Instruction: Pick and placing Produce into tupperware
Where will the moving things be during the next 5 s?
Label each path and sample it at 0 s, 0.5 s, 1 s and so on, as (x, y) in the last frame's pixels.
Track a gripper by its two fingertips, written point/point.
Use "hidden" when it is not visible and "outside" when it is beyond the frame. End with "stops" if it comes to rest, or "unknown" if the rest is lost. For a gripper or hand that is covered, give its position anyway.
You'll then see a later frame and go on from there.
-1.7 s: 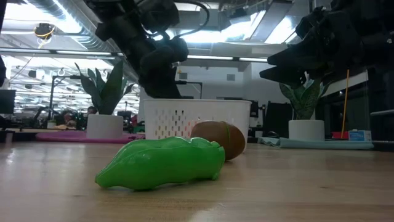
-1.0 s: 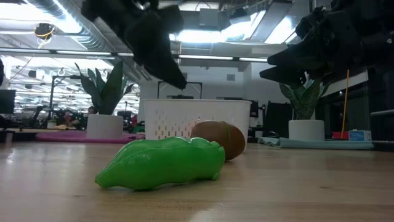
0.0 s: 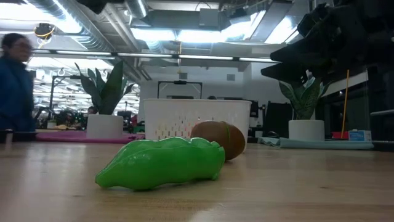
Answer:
robot's left gripper: outside outside outside outside outside (21, 42)/outside (41, 68)/outside (48, 80)/outside (43, 87)/outside (24, 101)/outside outside

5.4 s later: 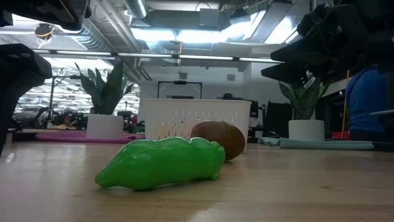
red toy tomato: hidden hidden hidden hidden (58, 45) (140, 81) (165, 76) (140, 43) (135, 45) (138, 56) (156, 68)
robot's left gripper: outside outside outside outside (65, 69)/(25, 47) (159, 105)/(146, 98) (198, 89)/(191, 78) (163, 47)/(150, 30) (148, 48)/(139, 35) (152, 59)/(152, 50) (168, 71)/(170, 63)
robot's right gripper: (270, 57)/(261, 73) (270, 57)/(261, 73) (270, 57)/(261, 73) (270, 57)/(261, 73) (270, 58)/(261, 73) (270, 60)/(261, 74) (273, 67)/(263, 80) stops

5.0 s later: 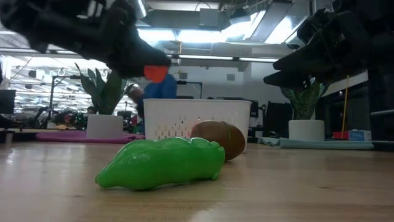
red toy tomato: (156, 68) (161, 69) (166, 70) (167, 79) (173, 92) (173, 112) (174, 124) stops
robot's left gripper: (168, 71)/(170, 63) (178, 78)/(181, 73) (175, 78)/(178, 72) (174, 81)/(176, 74) (181, 100)/(183, 96) (180, 119)/(181, 117) (179, 120)/(180, 117) (180, 119)/(181, 115) (191, 90)/(190, 84) (166, 53)/(164, 43) (135, 46)/(117, 28)
robot's right gripper: (272, 67)/(263, 81) (273, 69)/(263, 82) (273, 70)/(264, 83) (273, 69)/(264, 83) (274, 72)/(264, 85) (275, 75)/(265, 87) (275, 75)/(265, 87) (274, 75)/(265, 87) (275, 75)/(265, 88) (278, 81)/(267, 93) (280, 81)/(268, 93)

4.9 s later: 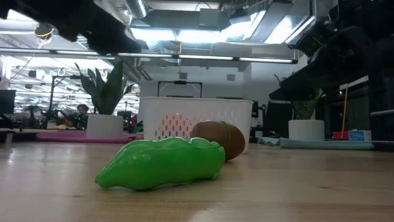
brown toy kiwi: (218, 141) (218, 141) (218, 141) (218, 141) (218, 141) (222, 141) (225, 141) (228, 142) (227, 140) (225, 138) (227, 111)
white perforated plastic basket: (196, 125) (196, 125) (196, 125) (196, 125) (196, 125) (196, 125) (194, 124) (190, 124) stops
robot's left gripper: (140, 47)/(125, 30) (121, 54)/(104, 41) (115, 53)/(93, 37) (113, 54)/(89, 37) (113, 54)/(89, 37) (113, 56)/(89, 40) stops
robot's right gripper: (280, 86)/(269, 97) (296, 54)/(274, 70) (259, 49)/(240, 60) (236, 37)/(220, 53) (247, 47)/(226, 66) (232, 106)/(213, 110) (221, 150)/(205, 141) (224, 153)/(207, 143) (232, 158)/(213, 147) (229, 156)/(215, 147) (214, 120)/(204, 119)

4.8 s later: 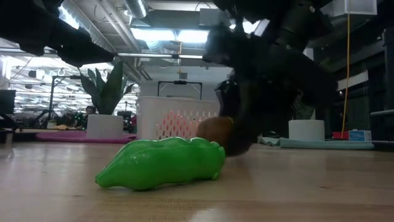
brown toy kiwi: (224, 136) (231, 72) (241, 51) (251, 45) (246, 52) (239, 54) (218, 59) (193, 70) (199, 81) (200, 85) (197, 98)
robot's left gripper: (113, 56)/(88, 41) (112, 57)/(89, 40) (113, 55)/(89, 37) (120, 58)/(103, 42) (134, 67)/(128, 57) (137, 71)/(134, 62) (136, 73)/(133, 64) (136, 73)/(133, 64) (136, 73)/(133, 64) (136, 73)/(133, 65) (135, 75)/(132, 67)
robot's right gripper: (224, 150)/(213, 144) (226, 71)/(215, 78) (245, 52)/(234, 63) (250, 37)/(240, 51) (236, 50)/(234, 61) (235, 54)/(235, 63) (206, 62)/(209, 70) (182, 70)/(187, 77) (194, 84)/(198, 91) (194, 85)/(198, 91) (186, 109)/(190, 111)

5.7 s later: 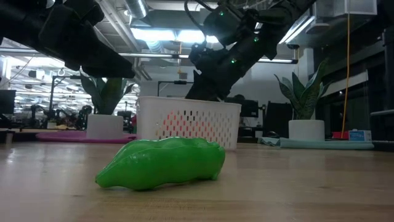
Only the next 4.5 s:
robot's left gripper: (135, 75)/(131, 68) (133, 73)/(127, 65) (103, 54)/(70, 36) (59, 50)/outside (32, 34)/outside outside outside outside outside outside
robot's right gripper: (181, 109)/(189, 113) (190, 75)/(194, 83) (221, 46)/(217, 60) (229, 49)/(223, 65) (229, 50)/(223, 64) (229, 51)/(222, 63) (234, 58)/(225, 71) (238, 54)/(226, 68) (243, 52)/(227, 67) (243, 52)/(227, 67)

